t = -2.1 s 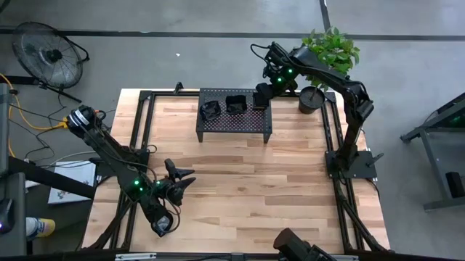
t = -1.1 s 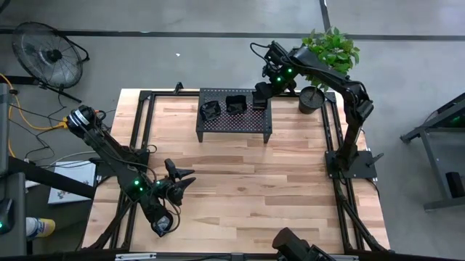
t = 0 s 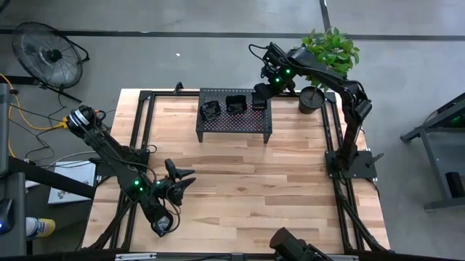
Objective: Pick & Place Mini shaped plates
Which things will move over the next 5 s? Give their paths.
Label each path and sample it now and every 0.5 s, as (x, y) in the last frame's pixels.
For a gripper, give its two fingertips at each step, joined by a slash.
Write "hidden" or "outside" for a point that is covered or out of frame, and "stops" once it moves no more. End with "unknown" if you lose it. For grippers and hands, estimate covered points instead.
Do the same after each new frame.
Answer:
robot's left gripper: (195, 171)/(196, 178) (195, 171)/(196, 178) (195, 172)/(196, 178) (195, 171)/(196, 178) (195, 173)/(196, 179) (194, 174)/(194, 181) (179, 187)/(178, 194) (163, 202)/(164, 209) (154, 213)/(156, 219) (157, 211)/(159, 217) (157, 210)/(159, 217)
robot's right gripper: (264, 99)/(264, 99) (265, 99)/(265, 99) (264, 101)/(264, 100) (263, 101)/(266, 100) (269, 102)/(271, 101) (270, 106)/(272, 104) (267, 118)/(269, 116) (266, 133)/(268, 130) (265, 150)/(267, 147) (264, 154)/(266, 151) (263, 155)/(265, 152)

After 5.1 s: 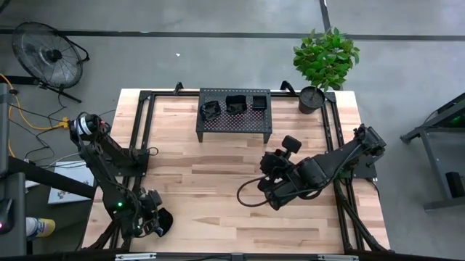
black heart-shaped mini plate: (162, 222) (160, 222) (166, 212) (176, 194) (186, 169) (197, 141) (204, 121) (205, 115) (206, 108) stops
robot's left gripper: (157, 210)/(159, 216) (158, 214)/(159, 214) (161, 209)/(161, 209) (173, 186)/(173, 186) (183, 159)/(183, 159) (197, 135)/(197, 135) (204, 104)/(204, 104) (202, 95)/(202, 95) (201, 98)/(201, 99) (207, 91)/(207, 91) (205, 97)/(205, 97)
robot's right gripper: (264, 155)/(266, 152) (264, 155)/(266, 152) (264, 155)/(266, 152) (263, 155)/(266, 152) (264, 155)/(266, 152) (264, 155)/(266, 152) (264, 151)/(266, 148) (271, 156)/(273, 152) (273, 157)/(273, 154) (273, 162)/(273, 159) (274, 164)/(273, 161)

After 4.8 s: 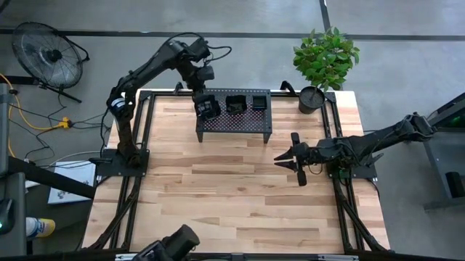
robot's left gripper: (205, 96)/(205, 96) (207, 96)/(207, 96) (210, 99)/(210, 99) (208, 97)/(208, 97) (208, 96)/(208, 98) (206, 94)/(207, 98) (206, 91)/(207, 97) (204, 115)/(203, 122) (195, 136)/(195, 143) (192, 145)/(192, 152) (187, 143)/(188, 150)
robot's right gripper: (274, 163)/(273, 160) (274, 164)/(274, 161) (274, 165)/(274, 161) (274, 165)/(274, 161) (274, 165)/(274, 161) (274, 165)/(274, 161) (275, 163)/(274, 159) (287, 158)/(286, 155) (291, 153)/(290, 150) stops

